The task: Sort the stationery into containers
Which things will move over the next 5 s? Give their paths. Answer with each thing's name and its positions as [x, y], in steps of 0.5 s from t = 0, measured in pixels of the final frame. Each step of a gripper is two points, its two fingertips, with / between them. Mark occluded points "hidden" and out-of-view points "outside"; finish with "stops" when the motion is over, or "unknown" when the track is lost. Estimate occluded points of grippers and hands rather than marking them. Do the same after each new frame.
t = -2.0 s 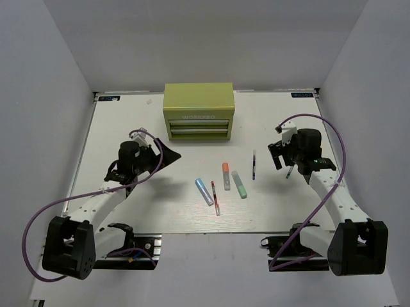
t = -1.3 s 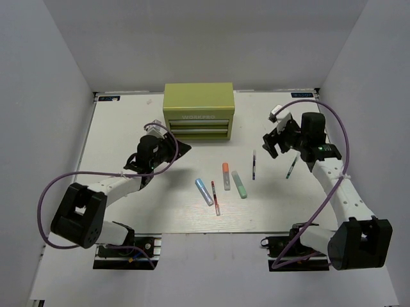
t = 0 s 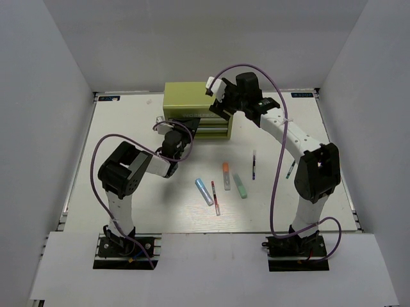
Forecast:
top green drawer: [199, 120] [199, 120] [199, 121] [198, 124] [197, 128] stops
blue pen: [254, 165] [254, 165] [254, 165] [254, 165] [254, 165] [254, 165] [254, 165] [254, 165] [252, 163] [238, 149] [214, 127]
robot's left gripper: [195, 124]/[198, 118] [197, 119]/[197, 117] [197, 122]/[196, 121] [196, 128]/[195, 127] [194, 138]/[194, 135] [184, 144]/[187, 133] [174, 162]/[177, 160] [180, 180]/[193, 174] [190, 171]/[204, 167] [200, 177]/[214, 180] [205, 181]/[219, 186]
robot's right gripper: [216, 111]/[223, 94] [218, 114]/[223, 100] [218, 114]/[223, 101] [218, 113]/[223, 100] [217, 116]/[224, 98] [228, 120]/[238, 101] [254, 162]/[261, 157] [251, 171]/[260, 169] [255, 169]/[257, 169] [243, 151]/[243, 151] [217, 122]/[217, 122]

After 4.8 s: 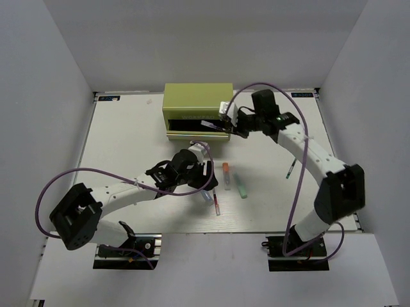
red pen: [215, 198] [215, 198] [215, 198] [213, 198] [222, 163] [217, 129] [209, 121] [206, 126] stops
green pen: [292, 166] [292, 166] [292, 166] [292, 166] [292, 166] [292, 166] [292, 166] [292, 166] [292, 166] [290, 165] [273, 147]
robot's left gripper: [204, 179]/[217, 183] [208, 183]/[221, 187] [211, 188]/[220, 191] [215, 189]/[216, 189] [227, 156]/[228, 156] [211, 119]/[211, 119] [200, 121]/[200, 120] [196, 124]/[196, 111] [199, 122]/[207, 114] [178, 159]/[193, 154] [172, 177]/[191, 170]
robot's right gripper: [225, 130]/[225, 130] [211, 122]/[211, 115] [231, 120]/[231, 120] [263, 136]/[270, 132] [285, 142]/[289, 142] [284, 149]/[290, 148] [283, 152]/[291, 151] [285, 153]/[296, 153] [289, 163]/[298, 164] [289, 167]/[296, 168] [279, 158]/[279, 158]

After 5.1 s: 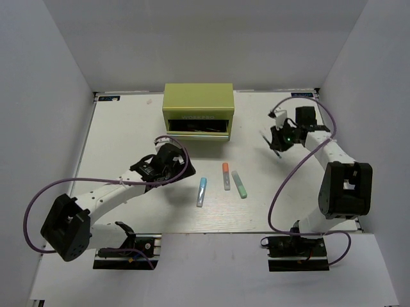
green pen: [270, 144] [232, 133] [201, 125] [201, 127] hidden hidden hidden hidden hidden hidden hidden
robot's left gripper: [176, 177]/[194, 171] [180, 182]/[198, 175] [183, 184]/[200, 176] [189, 182]/[204, 176] [189, 184]/[204, 178] [190, 181]/[204, 175] [197, 163]/[204, 157] [197, 149]/[200, 141] [194, 138]/[195, 129] [194, 138]/[194, 131] [198, 133]/[197, 126]
robot's right gripper: [271, 147]/[271, 146] [216, 120]/[216, 119] [206, 128]/[206, 121] [207, 133]/[207, 133] [209, 141]/[209, 141] [211, 127]/[211, 127] [212, 127]/[212, 127] [210, 119]/[215, 98] [209, 116]/[215, 98] stops

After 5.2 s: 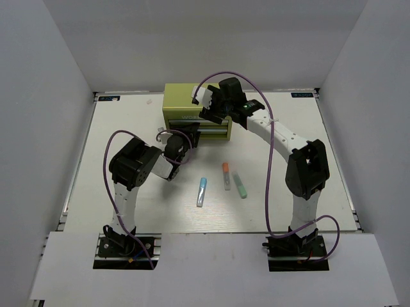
robot's left gripper: [199, 130]/[198, 122] [202, 130]/[202, 126] [202, 129]/[202, 126] [201, 133]/[201, 130] [200, 139]/[201, 136] [193, 143]/[197, 132] [191, 160]/[200, 152] [179, 174]/[192, 172] [165, 174]/[183, 174] [167, 176]/[186, 177] [180, 183]/[197, 185]
robot's right gripper: [210, 115]/[215, 99] [210, 115]/[215, 99] [210, 115]/[215, 99] [210, 115]/[216, 99] [210, 117]/[216, 99] [220, 129]/[227, 110] [240, 164]/[241, 162] [238, 188]/[244, 182] [239, 186]/[244, 183] [239, 171]/[241, 167] [213, 133]/[214, 128]

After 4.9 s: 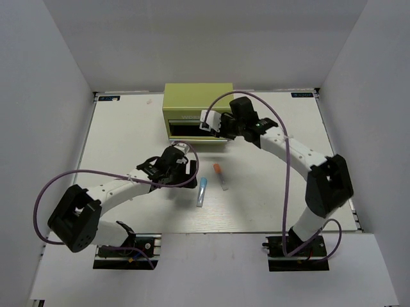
blue highlighter: [202, 193] [202, 193] [202, 192] [202, 186] [204, 159] [203, 138] [206, 126] [206, 125] hidden hidden hidden
robot's left gripper: [178, 181]/[196, 184] [184, 186]/[201, 187] [192, 188]/[206, 190] [199, 185]/[204, 186] [202, 159]/[207, 158] [199, 136]/[201, 132] [201, 126]/[203, 122] [201, 125]/[202, 120] [199, 131]/[200, 120] [187, 133]/[192, 120] [156, 167]/[169, 153]
robot's right gripper: [217, 133]/[217, 128] [211, 133]/[211, 126] [214, 136]/[215, 129] [225, 153]/[232, 139] [239, 159]/[247, 150] [243, 163]/[249, 157] [241, 165]/[250, 156] [239, 169]/[246, 161] [236, 171]/[243, 163] [221, 175]/[229, 167] [216, 181]/[224, 172]

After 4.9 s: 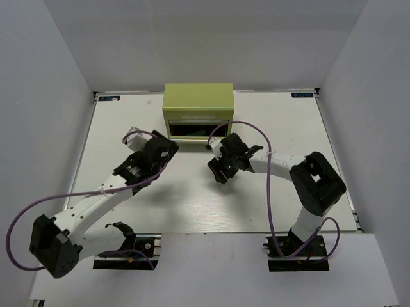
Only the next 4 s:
orange highlighter: [220, 177] [221, 177] [220, 162] hidden hidden hidden hidden hidden hidden
robot's left gripper: [161, 157]/[174, 143] [150, 183]/[164, 170] [152, 191]/[166, 179] [153, 192]/[167, 180] [154, 192]/[168, 180] [155, 191]/[170, 179] [155, 191]/[170, 179] [155, 192]/[170, 181] [159, 186]/[176, 177]
robot's right gripper: [216, 180]/[225, 171] [219, 178]/[222, 174] [212, 147]/[212, 142] [204, 138]/[204, 133] [205, 136]/[206, 125] [199, 140]/[199, 140] [202, 148]/[202, 148] [206, 134]/[206, 134] [211, 146]/[218, 127]

